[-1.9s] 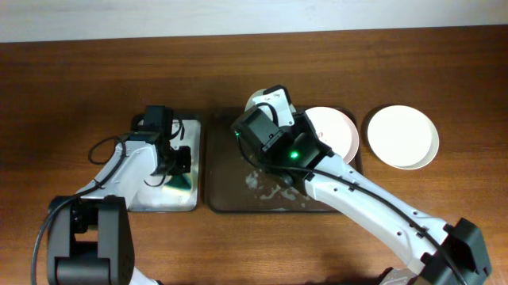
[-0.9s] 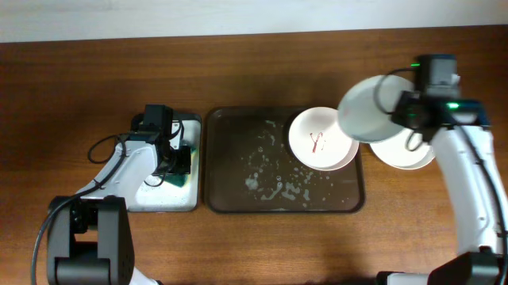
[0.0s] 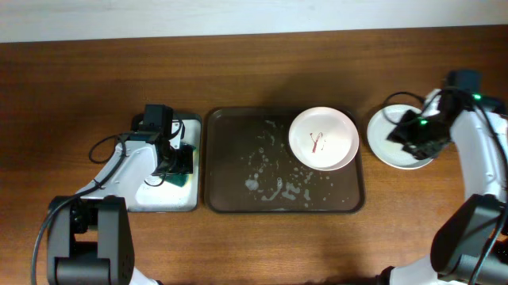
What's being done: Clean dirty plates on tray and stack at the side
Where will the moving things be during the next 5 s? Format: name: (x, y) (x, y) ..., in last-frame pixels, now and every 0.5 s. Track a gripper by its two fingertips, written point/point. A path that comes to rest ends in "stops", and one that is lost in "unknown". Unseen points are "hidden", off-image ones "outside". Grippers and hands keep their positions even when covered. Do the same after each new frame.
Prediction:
green and yellow sponge: (180, 165) (180, 165) (180, 165) (180, 165) (180, 165) (180, 165) (179, 151) (179, 137) (179, 133) (179, 131) (182, 153)
pinkish-white plate: (324, 139) (324, 139) (308, 149) (290, 158) (279, 162) (280, 162) (280, 160) stops
robot's left gripper: (171, 167)/(191, 166) (171, 167)/(192, 166) (171, 167)/(192, 166) (171, 167)/(192, 166) (170, 167)/(193, 166) (171, 169)/(191, 168) (182, 166)/(182, 166) (175, 143)/(175, 143) (174, 136)/(174, 136) (174, 136)/(174, 136) (179, 156)/(179, 156)
robot's right gripper: (386, 139)/(400, 148) (352, 155)/(363, 159) (347, 159)/(350, 160) (313, 166)/(317, 166) (310, 154)/(316, 155) (311, 159)/(314, 160) stops

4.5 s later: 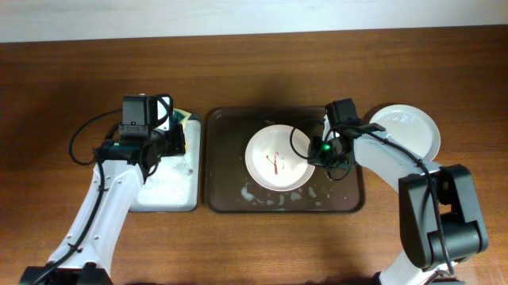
green and yellow sponge: (179, 131) (182, 153) (187, 154) (192, 154) (206, 146) (227, 141) (259, 151) (271, 160) (244, 154) (214, 147) (195, 150)
pinkish-white plate: (280, 158) (280, 158) (280, 158) (280, 158) (275, 160) (269, 162) (267, 164) (267, 164) (267, 164) (267, 165) (278, 154)
robot's left gripper: (174, 136)/(174, 136) (179, 156)/(179, 156) (188, 165)/(188, 165) (193, 158)/(193, 158) (190, 145)/(190, 145) (226, 142)/(226, 142) (263, 154)/(263, 154) (270, 165)/(270, 165) (248, 159)/(248, 159) (214, 145)/(214, 145) (185, 154)/(185, 154)
robot's right gripper: (312, 160)/(313, 160) (312, 160)/(313, 160) (312, 160)/(313, 160) (312, 160)/(313, 160) (312, 161)/(312, 161) (300, 166)/(300, 166) (299, 166)/(299, 166) (299, 167)/(299, 167) (299, 167)/(299, 167) (299, 167)/(299, 167) (316, 142)/(316, 142)

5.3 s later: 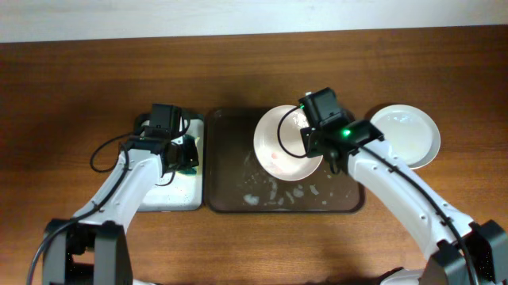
green and yellow sponge: (188, 156) (190, 159) (194, 150) (227, 157) (246, 160) (254, 160) (239, 139) (225, 136) (255, 153) (242, 153) (217, 148)
pinkish-white plate: (289, 142) (281, 142) (281, 149) (273, 157) (268, 161) (267, 160) (266, 162) stops
robot's left gripper: (185, 159)/(185, 159) (187, 162)/(187, 162) (193, 153)/(193, 153) (233, 156)/(233, 156) (255, 163)/(255, 163) (253, 162)/(253, 162) (236, 142)/(236, 142) (226, 139)/(226, 139) (260, 159)/(260, 159) (252, 168)/(252, 168) (224, 145)/(224, 145)
robot's right gripper: (323, 133)/(323, 133) (315, 130)/(315, 130) (315, 145)/(315, 145) (303, 158)/(303, 158) (302, 158)/(302, 158) (301, 160)/(302, 160) stops

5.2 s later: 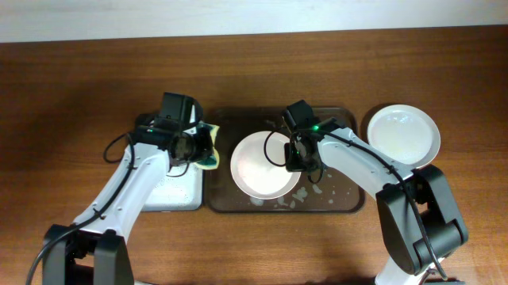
green and yellow sponge: (207, 146) (240, 151) (256, 166) (243, 159) (210, 155) (189, 154) (186, 156) stops
pinkish-white plate: (266, 165) (266, 165) (267, 165) (266, 163) (266, 165) (276, 157) (297, 135) (307, 119) (312, 113) (330, 110) (378, 118)
robot's left gripper: (206, 149)/(206, 149) (242, 154)/(242, 154) (258, 173)/(258, 173) (245, 161)/(245, 161) (208, 153)/(208, 153) (185, 159)/(185, 159) (184, 158)/(184, 158) (171, 158)/(194, 155) (165, 146)/(192, 141) (162, 150)/(193, 146) (162, 151)/(193, 146)
robot's right gripper: (301, 163)/(301, 163) (301, 164)/(301, 164) (301, 164)/(302, 164) (301, 164)/(301, 164) (301, 165)/(302, 165) (307, 152)/(307, 152) (335, 123)/(335, 123) (340, 109)/(340, 109) (343, 103)/(344, 103) (355, 104)/(355, 104) (427, 129)/(427, 129)

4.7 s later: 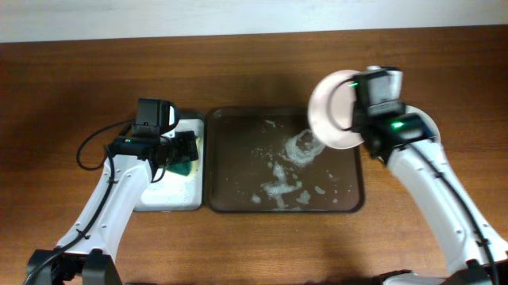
pinkish-white plate: (341, 109) (406, 125) (404, 131) stops
robot's left gripper: (162, 151)/(193, 146) (162, 151)/(193, 146) (159, 151)/(196, 145) (151, 184)/(187, 172) (142, 189)/(182, 180) (139, 197)/(179, 190) stops
robot's right gripper: (384, 112)/(384, 112) (442, 146)/(442, 146) (390, 128)/(407, 140) (326, 161)/(360, 165) (346, 165)/(386, 164) (358, 178)/(401, 175) (360, 179)/(404, 176) (359, 172)/(403, 164) (344, 176)/(385, 166) (344, 177)/(386, 167) (353, 175)/(395, 169)

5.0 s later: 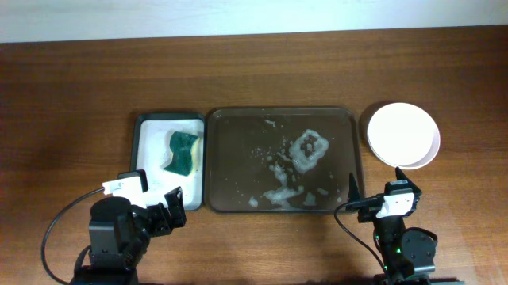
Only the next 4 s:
robot's left gripper: (139, 197)/(180, 190) (139, 197)/(180, 190) (139, 197)/(180, 190) (138, 204)/(178, 197) (133, 176)/(176, 177) (137, 180)/(180, 182) stops

